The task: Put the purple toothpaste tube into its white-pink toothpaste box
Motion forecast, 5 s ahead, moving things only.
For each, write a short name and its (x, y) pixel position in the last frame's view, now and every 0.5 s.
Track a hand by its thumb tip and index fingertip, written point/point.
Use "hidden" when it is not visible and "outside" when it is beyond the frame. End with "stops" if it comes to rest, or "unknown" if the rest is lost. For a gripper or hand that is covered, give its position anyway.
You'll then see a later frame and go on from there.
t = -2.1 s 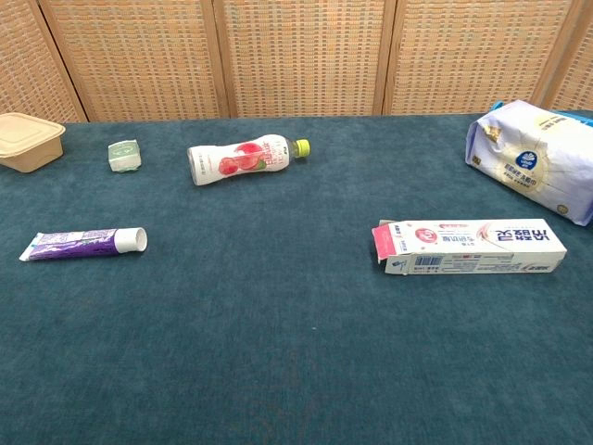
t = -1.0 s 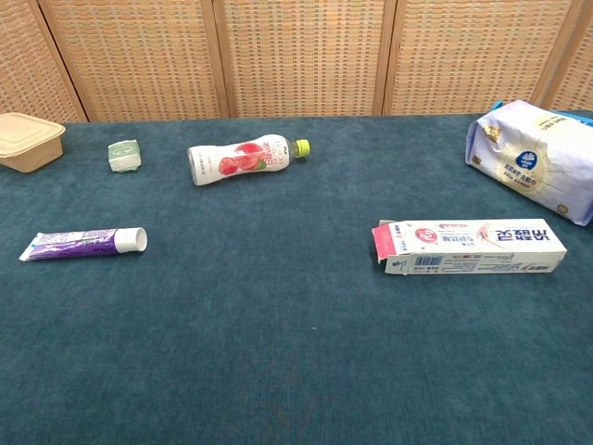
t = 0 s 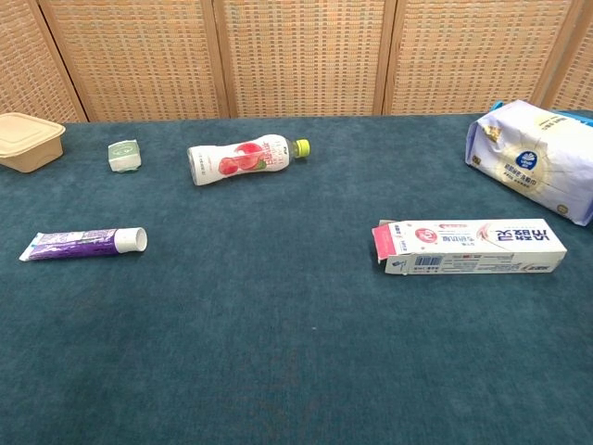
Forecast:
purple toothpaste tube: (84, 244) (84, 244) (84, 244) (84, 244) (84, 244) (87, 225) (87, 183) (91, 156) (97, 147) stops
left robot hand: outside (8, 262)/(27, 194) (32, 270)/(62, 215) (54, 270)/(77, 228) (65, 265)/(82, 231) (75, 236)/(82, 214) (73, 192)/(79, 171) (73, 164)/(81, 143) (78, 155)/(87, 133) stops
right robot hand: outside outside outside outside outside outside outside (566, 306)/(525, 179) (518, 294)/(463, 183) (494, 287)/(447, 192) (488, 285)/(448, 198)

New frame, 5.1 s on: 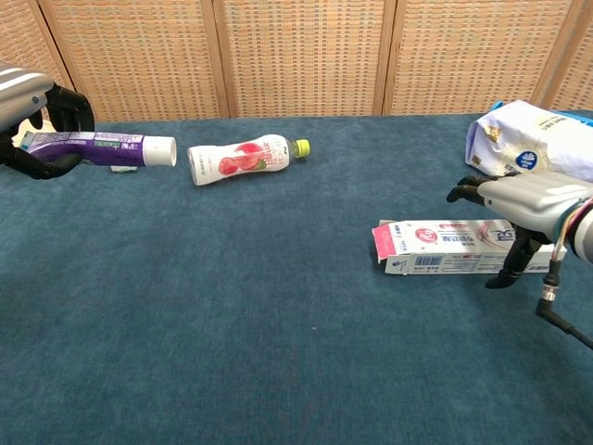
purple toothpaste tube: (99, 148) (97, 147) (95, 145) (100, 142) (126, 151) (163, 168) (178, 187) (205, 194) (219, 190) (236, 197) (251, 172)
white-pink toothpaste box: (471, 247) (471, 247) (475, 249) (463, 245) (434, 229) (404, 212) (392, 214) (386, 221) (381, 227) (372, 231) (359, 233)
left robot hand: (80, 157)/(89, 134) (78, 156)/(87, 133) (76, 153)/(85, 131) (80, 150)/(89, 128) (104, 159)/(113, 136) (139, 177)/(148, 153) (156, 196)/(166, 172) (182, 201)/(191, 178) (196, 199)/(205, 175) (214, 203)/(225, 179) (234, 175)/(247, 150)
right robot hand: (486, 285)/(448, 199) (480, 277)/(454, 211) (479, 272)/(470, 224) (463, 265)/(463, 220) (436, 251)/(438, 203) (407, 234)/(411, 184) (394, 238)/(397, 186) (389, 245)/(392, 192) (385, 253)/(387, 198) (375, 257)/(377, 201) (364, 265)/(366, 207)

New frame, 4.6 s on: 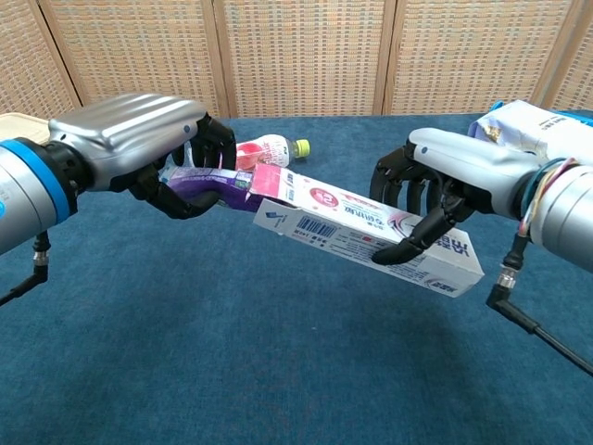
purple toothpaste tube: (240, 191) (254, 168) (257, 165) (264, 176) (285, 157) (331, 74) hidden hidden hidden hidden hidden
white-pink toothpaste box: (369, 232) (357, 233) (348, 235) (352, 235) (362, 214) (393, 141) (433, 107) (463, 147) (517, 222) (525, 275) (524, 285)
left robot hand: (217, 196)/(228, 172) (238, 170)/(252, 145) (243, 166)/(253, 141) (240, 179)/(272, 95) (223, 181)/(267, 50) (173, 158)/(206, 11) (158, 157)/(187, 9) (152, 165)/(183, 18) (129, 183)/(159, 38) (105, 201)/(133, 60) (76, 208)/(97, 64)
right robot hand: (373, 259)/(375, 203) (361, 266)/(364, 208) (354, 273)/(356, 213) (356, 267)/(361, 211) (364, 242)/(373, 192) (389, 167)/(410, 133) (423, 126)/(447, 94) (461, 176)/(473, 127) (524, 248)/(519, 195) (548, 295)/(515, 210) (550, 288)/(540, 196)

